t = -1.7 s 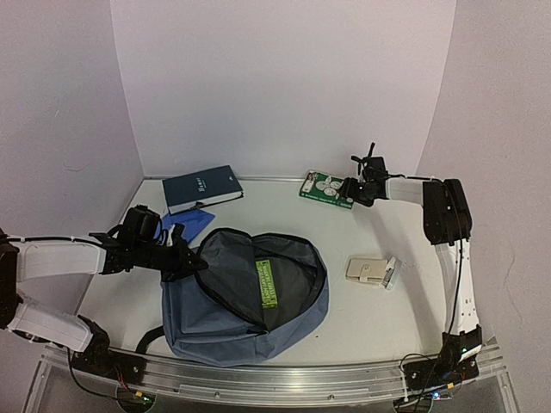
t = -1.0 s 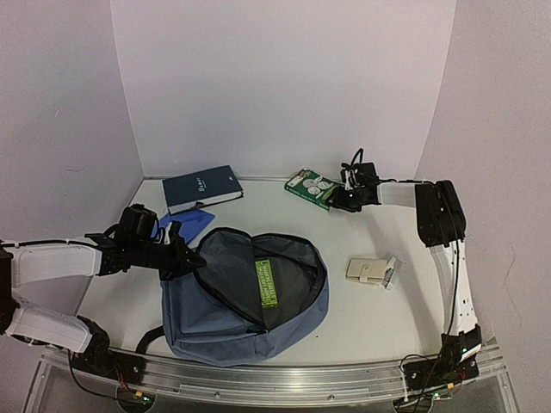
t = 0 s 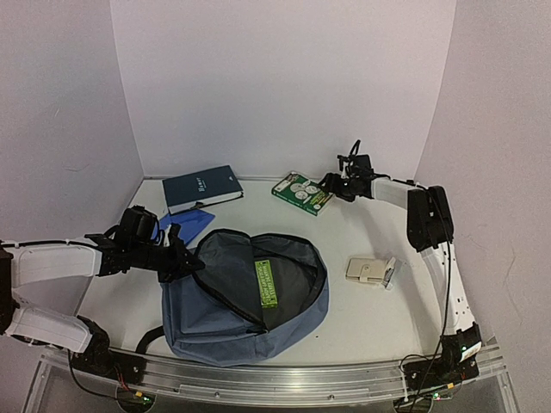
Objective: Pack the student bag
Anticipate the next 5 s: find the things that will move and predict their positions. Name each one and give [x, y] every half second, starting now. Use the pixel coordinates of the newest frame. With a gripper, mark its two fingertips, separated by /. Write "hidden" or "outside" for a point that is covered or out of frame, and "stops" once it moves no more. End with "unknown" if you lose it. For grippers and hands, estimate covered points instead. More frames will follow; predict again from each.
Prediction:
green coin book: [303, 193] [302, 192] [301, 188] [302, 171] [304, 154] [268, 165] [266, 171] [266, 172] [263, 180] [257, 195] [252, 188]
left gripper: [205, 265]/[202, 268] [204, 266]/[201, 270] [201, 263]/[198, 267] [191, 239]/[183, 247] [182, 216]/[168, 227] [226, 172]/[214, 191] [232, 169]/[213, 194] [232, 179]/[216, 205] [236, 177]/[231, 182] [230, 193]/[227, 195] [223, 187]/[220, 189]
right gripper: [319, 184]/[326, 192] [320, 187]/[326, 193] [322, 183]/[327, 188] [325, 159]/[329, 163] [329, 134]/[331, 137] [298, 136]/[300, 139] [295, 139]/[297, 142] [295, 139]/[298, 142] [292, 146]/[294, 149] [292, 161]/[299, 167] [276, 181]/[284, 187]

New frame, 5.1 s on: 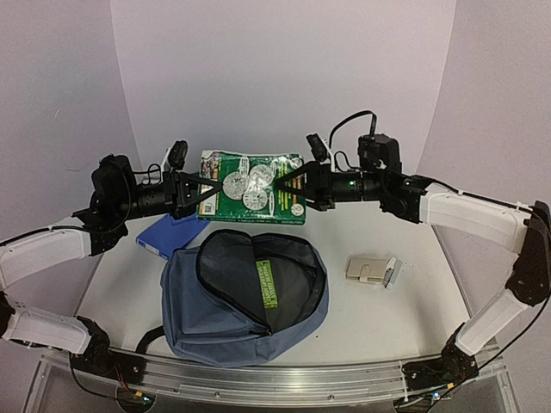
green coin book: [251, 188] [254, 193] [295, 203] [296, 224] [283, 261] [268, 271] [233, 276] [225, 284] [219, 286] [210, 285] hidden
blue-grey backpack: [243, 299] [243, 299] [243, 299] [242, 298] [239, 295] [228, 295] stops
left gripper: [222, 186]/[220, 188] [222, 196]/[218, 199] [216, 255]/[203, 264] [213, 261]/[210, 264] [217, 240]/[214, 244] [225, 222]/[224, 224] [235, 216]/[233, 219] [229, 220]/[227, 223] [224, 225]/[222, 228] [219, 233]/[216, 236] [215, 244]/[211, 249]
right gripper: [274, 184]/[282, 189] [269, 186]/[272, 188] [302, 196]/[306, 199] [303, 215]/[306, 218] [289, 250]/[292, 252] [272, 259]/[275, 262] [246, 260]/[249, 264] [242, 267]/[247, 271] [242, 266]/[249, 271] [252, 250]/[262, 259] [283, 250]/[291, 257]

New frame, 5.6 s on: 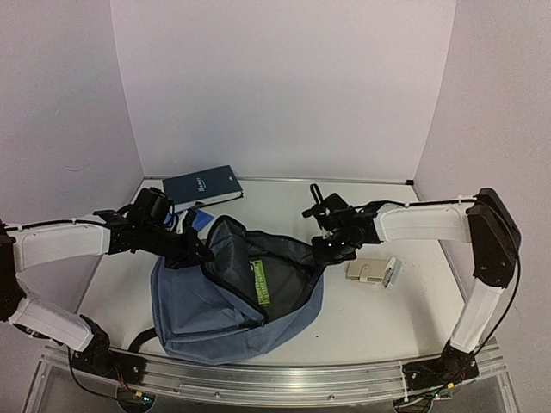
blue-grey backpack: [235, 294] [247, 290] [257, 287] stops
bright blue folder: [174, 232] [174, 232] [174, 232] [174, 232] [174, 232] [170, 227] [165, 222] [159, 220] [165, 224] stops
left gripper: [214, 256]/[208, 262] [195, 241]/[179, 253] [180, 231]/[157, 245] [182, 249]/[162, 244] [182, 256]/[162, 242] [181, 253]/[163, 240] [181, 249]/[164, 238] [177, 240]/[160, 231] [167, 218]/[148, 213] [173, 218]/[148, 211] [194, 239]/[156, 226]
right gripper: [315, 261]/[320, 264] [322, 252]/[327, 256] [327, 244]/[332, 249] [324, 239]/[333, 245] [324, 237]/[334, 244] [324, 235]/[334, 243] [325, 233]/[335, 241] [327, 231]/[337, 239] stops

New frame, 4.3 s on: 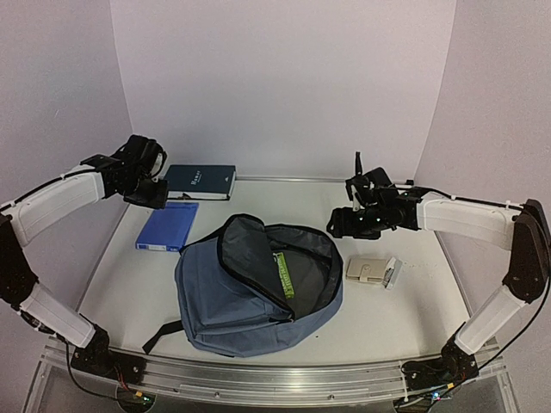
bright blue folder: [168, 226] [168, 226] [166, 226] [159, 224] [150, 223] [138, 222] [133, 218] [128, 218] [122, 220] [127, 228] [131, 233]
left gripper: [162, 207]/[143, 204] [185, 229]/[153, 220] [191, 241]/[154, 224] [184, 240]/[154, 222] [173, 240]/[147, 224] [162, 239]/[138, 222] [156, 236]/[133, 220] [149, 226]/[126, 215] [141, 214]/[117, 209] [139, 214]/[116, 214] [130, 222]/[110, 229]
right gripper: [326, 229]/[337, 237] [325, 229]/[336, 237] [325, 229]/[336, 237] [325, 229]/[336, 237] [327, 228]/[338, 237] [331, 229]/[342, 239] [331, 229]/[343, 239] [332, 229]/[343, 239] [332, 229]/[343, 239] [331, 228]/[342, 239] [325, 203]/[337, 215]

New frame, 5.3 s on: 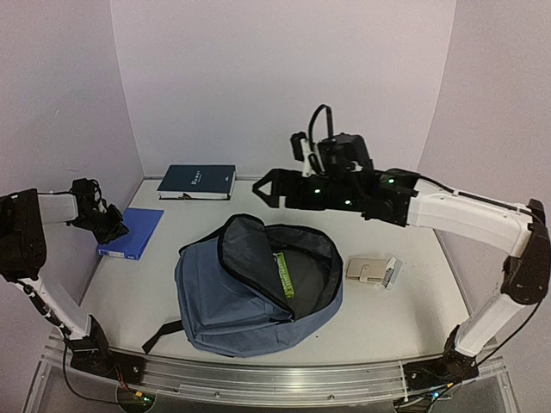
blue-grey backpack: [257, 287] [257, 287] [257, 287] [275, 282] [288, 278] stops
bright blue folder: [131, 233] [131, 233] [131, 233] [131, 234] [131, 234] [131, 234] [132, 234] [134, 235] [156, 243] [170, 248] [170, 248]
beige wallet: [367, 270] [367, 270] [367, 270] [375, 268] [383, 267] [384, 267] [384, 267] [384, 267] [384, 267] hidden [384, 267]
left gripper: [128, 231]/[109, 242] [123, 231]/[108, 243] [144, 227]/[125, 240] [159, 234]/[137, 249] [154, 222]/[128, 237] [135, 217]/[107, 229] [130, 226]/[103, 236] [133, 232]/[107, 243] [153, 242]/[128, 254] [160, 245]/[136, 260] [157, 246]/[137, 263]
right gripper: [253, 188]/[272, 206] [175, 249]/[189, 262] [180, 253]/[192, 271] [213, 243]/[221, 258] [237, 236]/[243, 248] [236, 234]/[243, 246] [234, 231]/[242, 243] [235, 229]/[244, 241] [210, 228]/[223, 241] [186, 237]/[199, 250] [178, 249]/[189, 259]

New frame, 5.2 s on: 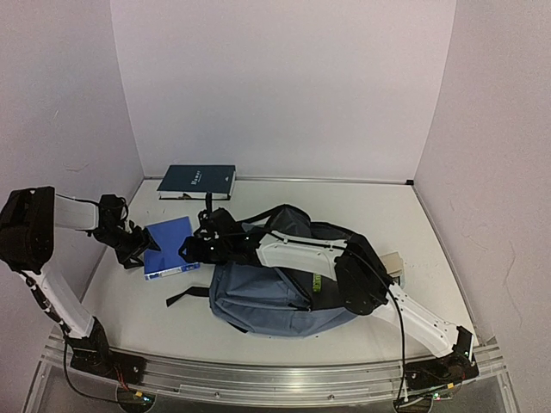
blue-grey backpack: [289, 274] [290, 275] [291, 275] [292, 275] [292, 275] [292, 275] [292, 275] [291, 273] [289, 272] [280, 270] [271, 269]
bright blue folder: [170, 248] [174, 246] [173, 242] [176, 225] [251, 150] [351, 156] [362, 175] [349, 209] [337, 237] [329, 243] [322, 249]
left gripper: [160, 250]/[142, 265] [163, 252]/[146, 265] [162, 253]/[145, 267] [161, 237]/[143, 254] [171, 210]/[153, 228] [249, 218]/[228, 232] [276, 241]/[259, 251] [276, 227]/[267, 233] [273, 215]/[270, 218] [263, 206]/[260, 210] [253, 199]/[251, 203]
right gripper: [178, 252]/[189, 262] [177, 253]/[187, 262] [180, 252]/[187, 258] [181, 236]/[186, 240] [248, 169]/[252, 175] [345, 180]/[349, 184] [363, 187]/[366, 193] [355, 221]/[359, 226] [347, 248]/[352, 252] [342, 257]/[346, 261] [337, 266]/[341, 269]

